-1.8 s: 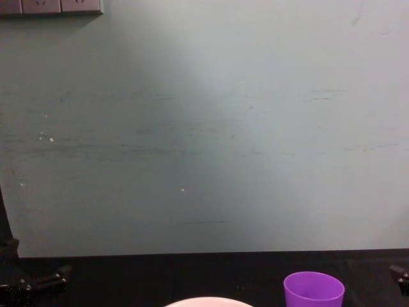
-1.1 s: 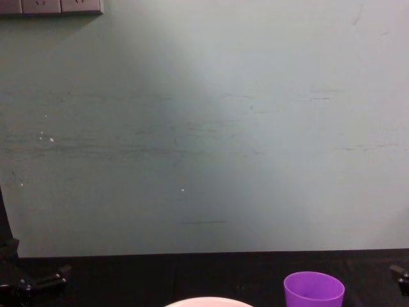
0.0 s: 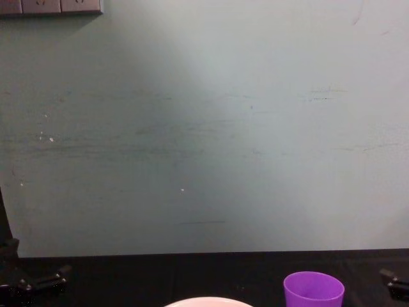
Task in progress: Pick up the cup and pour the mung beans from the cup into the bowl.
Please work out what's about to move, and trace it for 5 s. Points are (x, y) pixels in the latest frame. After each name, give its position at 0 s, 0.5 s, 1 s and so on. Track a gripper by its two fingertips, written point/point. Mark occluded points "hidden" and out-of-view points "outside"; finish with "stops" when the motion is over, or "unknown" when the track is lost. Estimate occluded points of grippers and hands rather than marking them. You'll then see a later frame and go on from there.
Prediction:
purple plastic cup: (313, 306) (313, 306) (313, 306) (313, 306) (313, 306) (313, 306) (313, 306) (313, 306) (312, 306) (311, 303) (333, 250)
robot's right gripper: (383, 277)/outside (357, 297)/(395, 269) outside/(376, 287) outside/(353, 287) outside/(333, 288) outside/(320, 284) outside/(317, 283) (287, 306)/(314, 285) (289, 305)/(312, 285) (288, 302)/(312, 282) (310, 232)/(335, 220)

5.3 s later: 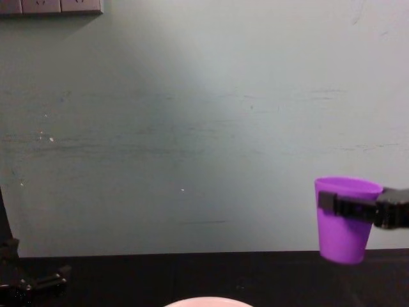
purple plastic cup: (346, 217) (353, 179) (350, 169) stops
robot's right gripper: (320, 199)/(345, 191) (327, 160)/(353, 153) (323, 153)/(350, 144) stops

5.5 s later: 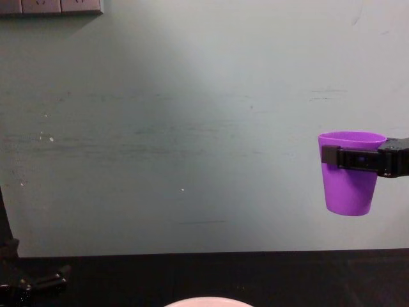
purple plastic cup: (351, 171) (351, 171) (351, 171) (351, 171) (351, 171) (351, 171) (351, 171) (351, 171) (351, 171) (320, 182) (290, 193)
robot's right gripper: (324, 154)/(350, 145) (324, 154)/(350, 145) (324, 154)/(350, 145) (324, 154)/(350, 145) (324, 154)/(350, 145) (324, 154)/(350, 145) (324, 154)/(350, 145) (324, 154)/(350, 145) (324, 154)/(350, 145) (323, 154)/(350, 145) (271, 163)/(297, 155)

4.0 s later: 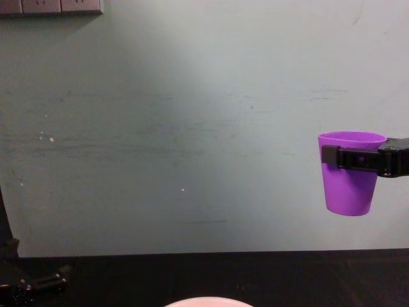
purple plastic cup: (351, 171) (320, 182) (290, 193) (268, 213) (262, 225) (257, 227) (254, 231) (255, 232) (255, 235) (252, 242) (248, 248)
robot's right gripper: (324, 154)/(350, 145) (323, 154)/(350, 145) (271, 163)/(297, 155) (244, 217)/(268, 190) (242, 238)/(262, 200) (236, 243)/(253, 200) (235, 253)/(249, 206) (239, 252)/(247, 202) (242, 254)/(243, 204) (241, 262)/(238, 212) (237, 268)/(232, 218)

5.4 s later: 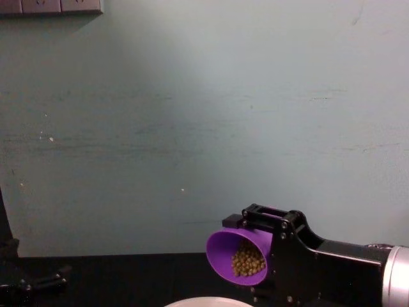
purple plastic cup: (246, 251) (246, 249) (243, 243) (244, 236) (253, 225) (280, 211) (300, 228) (304, 250) (304, 251) (305, 256) (305, 281)
mung beans: (251, 258) (240, 273) (236, 278) hidden hidden hidden hidden hidden hidden hidden hidden
robot's right gripper: (237, 270)/(230, 221) (237, 273)/(227, 227) (235, 267)/(223, 225) (237, 262)/(222, 224) (237, 243)/(229, 200) (263, 220)/(280, 177) (279, 224)/(302, 203) (281, 241)/(303, 228) (281, 241)/(303, 228) (283, 241)/(305, 226) (285, 273)/(305, 257)

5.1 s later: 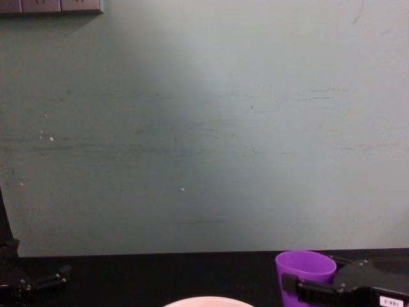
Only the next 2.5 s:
purple plastic cup: (305, 287) (304, 293) (303, 299) stops
robot's right gripper: (284, 280)/(304, 262) (280, 299)/(298, 277) (279, 300)/(301, 274) (284, 275)/(309, 251) (331, 220)/(369, 210) (387, 222)/outside

